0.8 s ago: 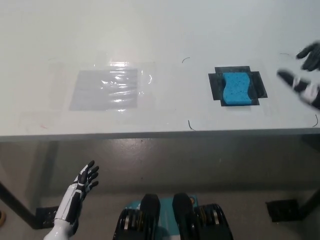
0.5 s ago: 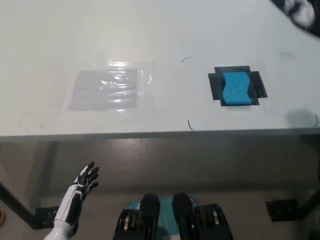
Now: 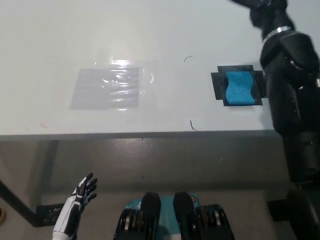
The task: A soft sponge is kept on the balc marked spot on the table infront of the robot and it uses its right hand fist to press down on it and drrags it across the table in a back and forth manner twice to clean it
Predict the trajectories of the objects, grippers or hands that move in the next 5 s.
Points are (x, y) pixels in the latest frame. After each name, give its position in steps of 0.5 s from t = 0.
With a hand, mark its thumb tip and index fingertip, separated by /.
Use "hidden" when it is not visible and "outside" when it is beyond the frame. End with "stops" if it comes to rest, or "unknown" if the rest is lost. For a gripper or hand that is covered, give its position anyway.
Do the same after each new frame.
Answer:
blue sponge: (238, 89) (238, 89) (236, 89) (216, 93) (153, 108) (168, 105) (247, 102) (319, 106) hidden (251, 92) (229, 93)
left robot hand: (84, 184)/(92, 173) (81, 188)/(90, 177) (79, 192)/(88, 179) (78, 192)/(87, 179) (76, 191)/(86, 177) (75, 190)/(84, 176) (72, 189)/(81, 175) (69, 188)/(78, 175) stops
right robot hand: (225, 0)/(242, 0) (214, 39)/(234, 38) (205, 71)/(226, 69) (184, 76)/(209, 74) (117, 95)/(143, 88) (133, 94)/(158, 85) (220, 85)/(241, 78) (303, 83)/(319, 76) (293, 82)/(307, 76) (228, 79)/(250, 74) (199, 78)/(225, 74)

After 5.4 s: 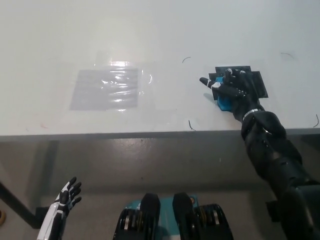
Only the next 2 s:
left robot hand: (66, 191)/(75, 178) (66, 192)/(75, 179) (66, 193)/(75, 179) (66, 194)/(76, 181) (70, 184)/(79, 171)
right robot hand: (200, 79)/(226, 74) (210, 55)/(231, 44) (225, 52)/(248, 31) (246, 125)/(272, 91) (225, 181)/(238, 143)

